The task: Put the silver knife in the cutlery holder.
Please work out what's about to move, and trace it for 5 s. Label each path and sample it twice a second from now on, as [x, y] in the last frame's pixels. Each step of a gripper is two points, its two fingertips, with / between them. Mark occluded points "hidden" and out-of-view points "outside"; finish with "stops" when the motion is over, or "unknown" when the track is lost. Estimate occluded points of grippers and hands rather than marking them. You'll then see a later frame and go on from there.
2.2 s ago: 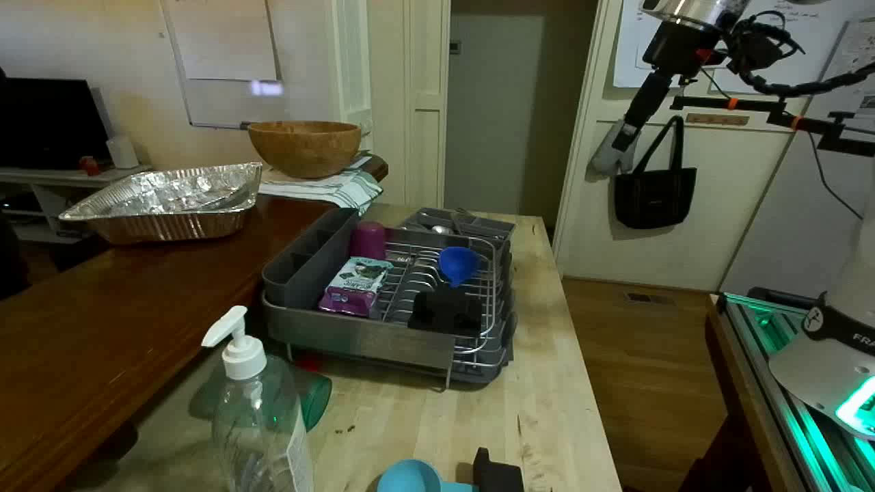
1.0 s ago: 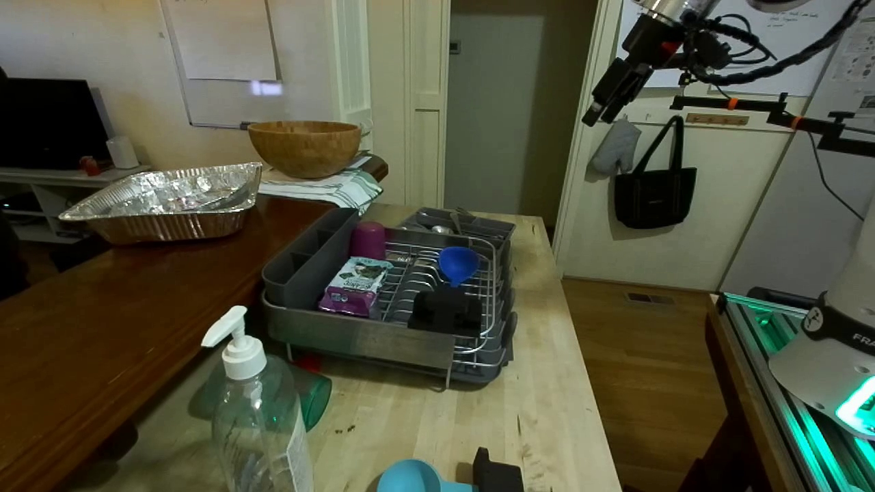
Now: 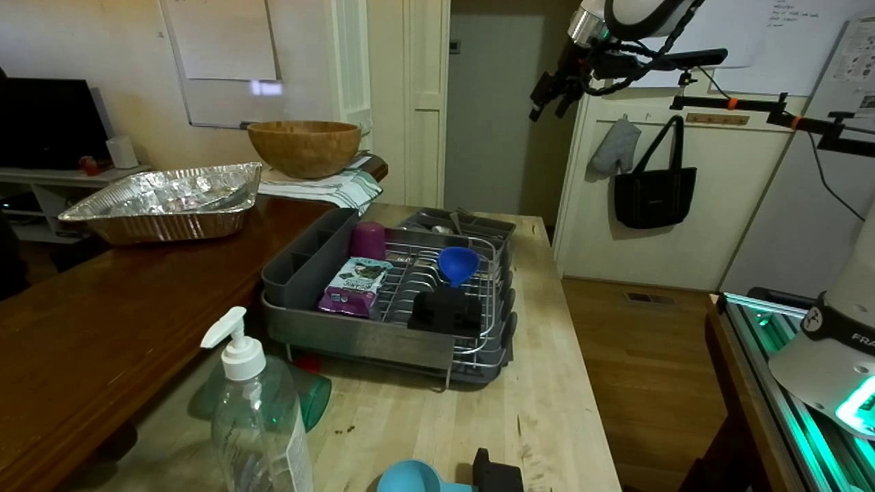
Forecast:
gripper: [556, 116]/[533, 120] [556, 116]/[533, 120] [550, 112]/[528, 117] [538, 134]/[518, 141] [536, 136]/[515, 143] [522, 160]/[496, 165] [518, 182]/[492, 188] [516, 184]/[490, 190] [500, 197]/[473, 199] [496, 200]/[470, 202] [490, 202]/[465, 204]

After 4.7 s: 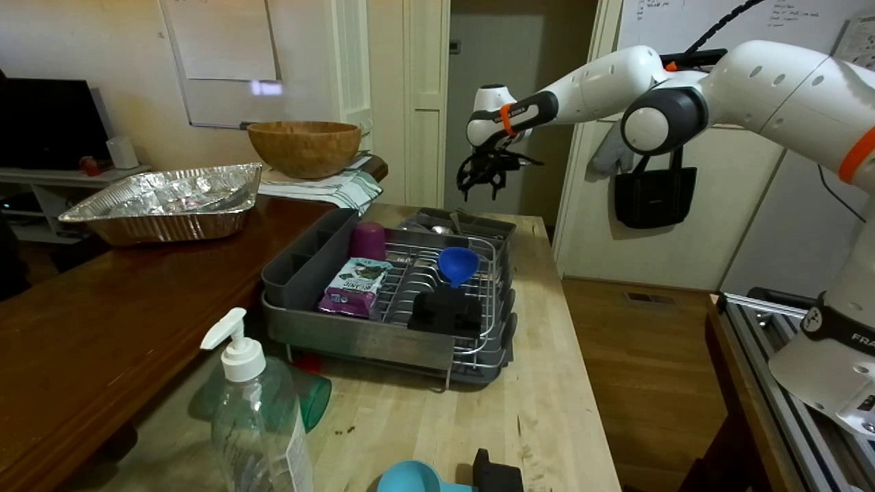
silver knife: [480, 221] [480, 221] [480, 221] [480, 221] [480, 221] [480, 221] [480, 221] [480, 221] [481, 215] [483, 206] [482, 200]
gripper: [493, 198]/[467, 200] [490, 202]/[466, 205] [486, 210]/[461, 213] [487, 212]/[463, 217] [489, 212]/[465, 215] [488, 212]/[464, 216] [488, 216]/[464, 220] [477, 217]/[467, 219] [481, 215]/[477, 216] [484, 202]/[480, 204] [482, 196]/[479, 198]

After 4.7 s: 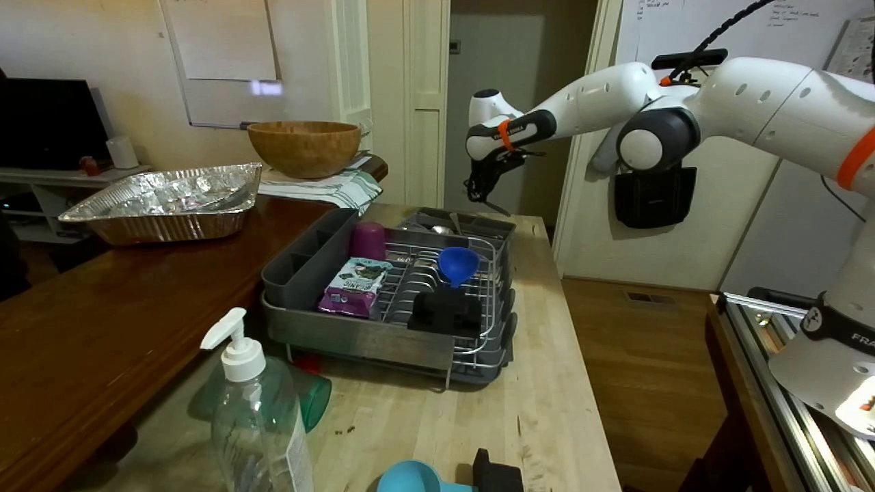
silver knife: [484, 202] [480, 199] [476, 195] [473, 194] [474, 200] [474, 205] [469, 211] [463, 217] [466, 225] [485, 228] [481, 231]
gripper: [483, 198]/[480, 200] [478, 193]/[475, 195] [469, 191]/[466, 193] [468, 188]/[465, 190] [468, 187]/[465, 189] [467, 198]/[465, 201] [483, 206]/[481, 209] [460, 211]/[458, 215] [461, 222]/[460, 225] [476, 222]/[475, 225] [478, 218]/[472, 231]

